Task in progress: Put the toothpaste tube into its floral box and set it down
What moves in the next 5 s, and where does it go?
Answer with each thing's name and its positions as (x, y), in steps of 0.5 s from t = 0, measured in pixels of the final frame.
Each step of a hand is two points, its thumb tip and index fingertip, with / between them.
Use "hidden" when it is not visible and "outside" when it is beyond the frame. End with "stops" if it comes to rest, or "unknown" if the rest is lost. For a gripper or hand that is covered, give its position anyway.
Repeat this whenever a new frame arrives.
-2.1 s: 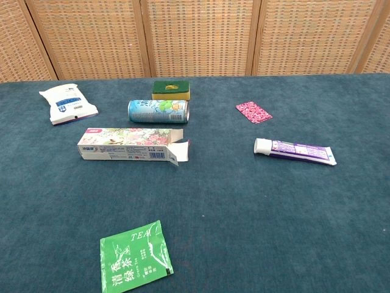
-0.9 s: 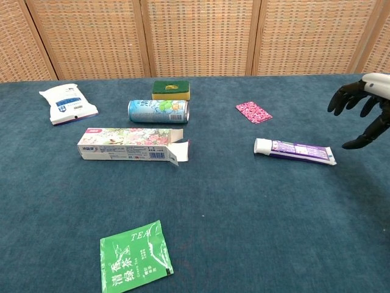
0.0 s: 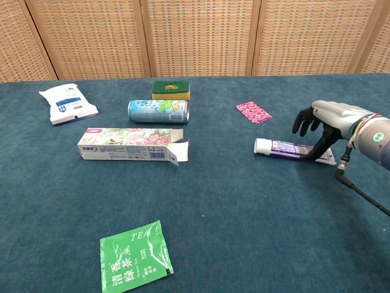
purple and white toothpaste tube: (295, 151) (295, 151) (297, 154) (296, 153) (306, 135) (327, 115) (336, 107) (344, 105) (349, 103) (350, 102) (346, 94)
floral toothpaste box: (131, 145) (131, 145) (131, 145) (131, 145) (131, 145) (131, 145) (131, 145) (131, 145) (131, 146) (141, 131) (175, 103)
left robot hand: outside outside outside outside outside (28, 53)/(53, 17) (95, 144)/(127, 91) (122, 155)/(151, 114) (127, 158)/(149, 128) (139, 143)/(157, 114) (169, 116)/(191, 84)
right robot hand: (301, 158)/(294, 132) (303, 162)/(296, 140) (308, 165)/(304, 146) (307, 162)/(303, 145) (318, 146)/(315, 127) (339, 125)/(336, 105) (348, 116)/(345, 95) (354, 113)/(352, 94) (359, 112)/(356, 93) (364, 111)/(361, 91) (367, 103)/(360, 80)

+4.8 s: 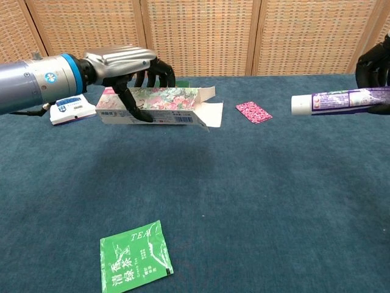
purple and white toothpaste tube: (349, 101) (341, 84) (333, 82) (339, 87) (343, 85) (347, 83) (351, 78) (350, 77) (345, 77) (342, 68) hidden
floral toothpaste box: (157, 106) (202, 97) (231, 98) (235, 92) (241, 95) (248, 97) (251, 97) (251, 97) (257, 98) (273, 93) (294, 80)
left robot hand: (152, 120)/(172, 88) (195, 110)/(218, 78) (222, 112)/(246, 79) (227, 106)/(250, 72) (232, 109)/(255, 75) (238, 111)/(260, 77) (243, 110)/(262, 76) (244, 110)/(261, 77) (250, 112)/(265, 78) (267, 106)/(278, 71) (293, 93)/(290, 57)
right robot hand: (367, 110)/(362, 89) (366, 92)/(356, 68) (356, 89)/(348, 65) (361, 95)/(353, 72) (361, 91)/(353, 70) (363, 87)/(355, 67) (366, 82)/(360, 62) (365, 81)/(359, 62) (361, 81)/(356, 61) (354, 75)/(349, 55) outside

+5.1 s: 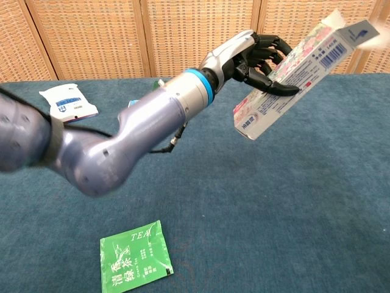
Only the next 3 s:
floral toothpaste box: (299, 77) (282, 62) (222, 80) (153, 113) (136, 137) (136, 150) (136, 150)
left robot hand: (299, 90)/(292, 54) (278, 79)/(273, 41) (212, 97)/(222, 58) (147, 127)/(162, 95) (128, 142)/(150, 105) (106, 126)/(136, 71) (77, 100)/(108, 35)

